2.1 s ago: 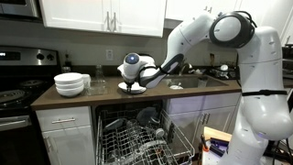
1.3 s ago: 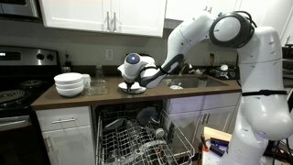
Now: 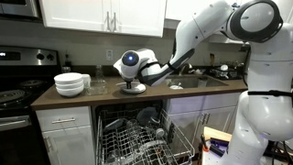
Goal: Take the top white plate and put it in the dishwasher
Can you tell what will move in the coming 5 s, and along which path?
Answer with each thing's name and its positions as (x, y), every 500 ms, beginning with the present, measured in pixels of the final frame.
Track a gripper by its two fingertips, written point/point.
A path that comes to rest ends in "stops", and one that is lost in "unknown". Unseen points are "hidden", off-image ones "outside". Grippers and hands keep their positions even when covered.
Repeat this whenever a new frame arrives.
gripper: (128, 82)/(128, 83) (131, 83)/(131, 83) (135, 86)/(135, 86) (132, 91)/(132, 91) (133, 91)/(133, 92) (133, 90)/(132, 96) (132, 86)/(130, 96) (130, 84)/(130, 93) (131, 88)/(131, 92) stops

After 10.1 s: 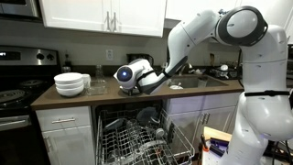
white plate: (132, 86) (132, 86) (131, 86) hidden hidden hidden hidden hidden hidden hidden (136, 107)
gripper: (131, 88)/(131, 89) (131, 87)/(131, 88) (130, 87)/(130, 88) (130, 89)/(130, 89) (130, 89)/(130, 89) (128, 91)/(128, 91) (129, 95)/(129, 95) (131, 100)/(131, 100) (127, 107)/(127, 108) (130, 112)/(130, 112) (135, 107)/(135, 108)

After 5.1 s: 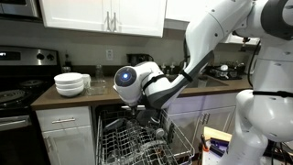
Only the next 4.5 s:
white plate: (136, 107) (128, 114) (123, 121) (123, 128) (123, 136) (123, 145) (125, 152) (126, 158) (125, 163) (125, 163)
gripper: (135, 107)/(135, 107) (128, 107)/(128, 108) (124, 118)/(124, 118) (123, 126)/(123, 126) (124, 128)/(124, 128) (125, 136)/(125, 136) (127, 142)/(127, 143) (130, 144)/(130, 145) stops

